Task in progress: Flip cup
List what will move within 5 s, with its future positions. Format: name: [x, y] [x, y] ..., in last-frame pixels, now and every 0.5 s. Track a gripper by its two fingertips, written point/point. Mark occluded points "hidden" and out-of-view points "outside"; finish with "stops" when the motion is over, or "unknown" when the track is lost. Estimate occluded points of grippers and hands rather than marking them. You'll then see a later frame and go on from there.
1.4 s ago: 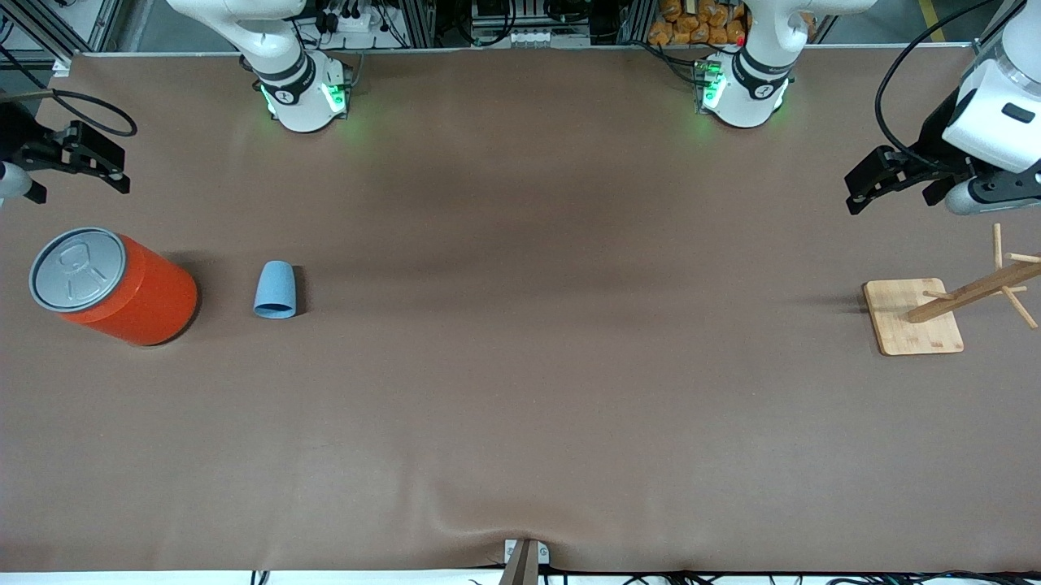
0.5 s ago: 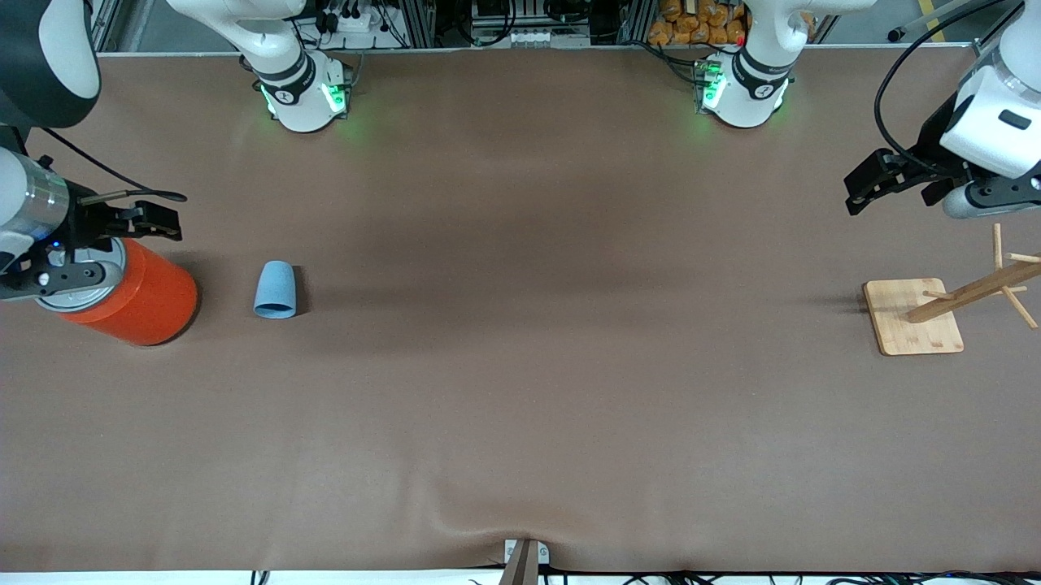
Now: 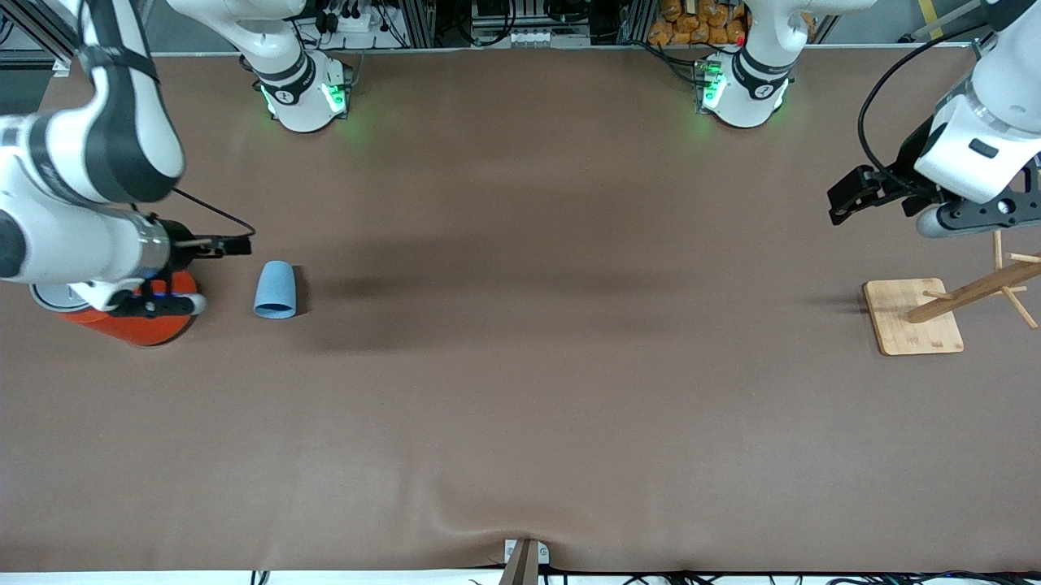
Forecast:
light blue cup: [276, 289] [276, 289] [276, 289] [275, 290] [288, 301] hidden hidden [566, 262] [566, 263] stops
robot's left gripper: [835, 219]/[901, 211] [814, 267]/[877, 260] [814, 278]/[876, 271] [841, 271]/[902, 260] [857, 264]/[917, 251] [864, 258]/[925, 243] [896, 254]/[956, 237] [843, 264]/[894, 250] [754, 283]/[796, 276] [686, 295]/[721, 302] [676, 299]/[701, 315]
robot's right gripper: [193, 249]/[245, 247] [249, 267]/[293, 266] [237, 289]/[280, 283] [252, 301]/[287, 295] [242, 313]/[280, 303] [375, 328]/[407, 298] [532, 301]/[543, 266] [566, 287]/[570, 256] [574, 280]/[578, 251] stops

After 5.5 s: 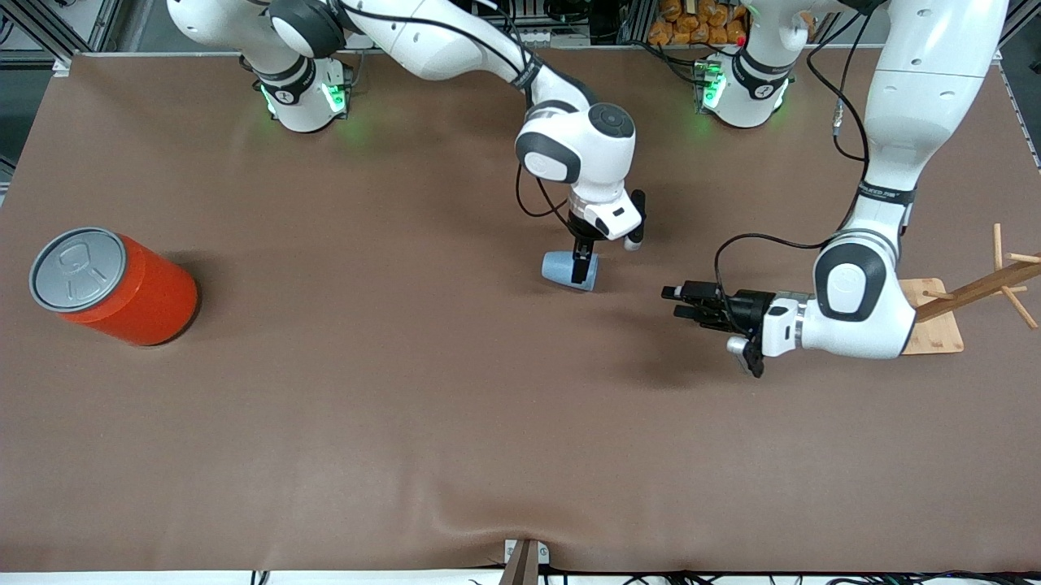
light blue cup: [569, 270] [569, 270] [569, 270] [569, 270] [569, 270] [574, 280] [620, 297] [673, 316] [758, 330] [775, 328] [779, 327]
robot's left gripper: [663, 294]/[674, 310] [629, 277]/[636, 291] [601, 272]/[609, 283] [584, 264]/[592, 274] [581, 261]/[585, 266] [575, 274]/[576, 274] [595, 288]/[596, 288] [661, 310]/[663, 310] [749, 325]/[751, 325] [759, 325]/[762, 324] [770, 326]/[772, 326]
robot's right gripper: [577, 283]/[581, 248] [563, 270]/[577, 232] [388, 339]/[436, 300] [154, 332]/[224, 308] [75, 269]/[138, 277] [77, 215]/[139, 226] [47, 218]/[114, 217] [40, 207]/[114, 205] [35, 197]/[110, 196] [12, 192]/[92, 191] [25, 184]/[101, 182]

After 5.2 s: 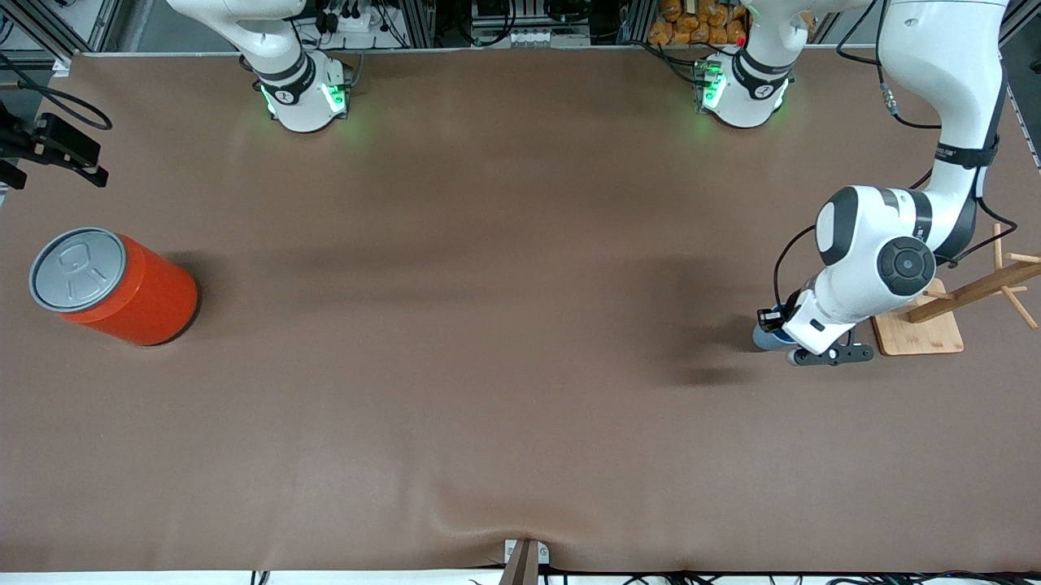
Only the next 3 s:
robot's left gripper: [765, 328]/[779, 328] [766, 325]/[813, 323] [811, 270]/[873, 269] [828, 221]/[896, 219] [854, 208]/[926, 207] [894, 206]/[969, 208] [892, 183]/[965, 181]

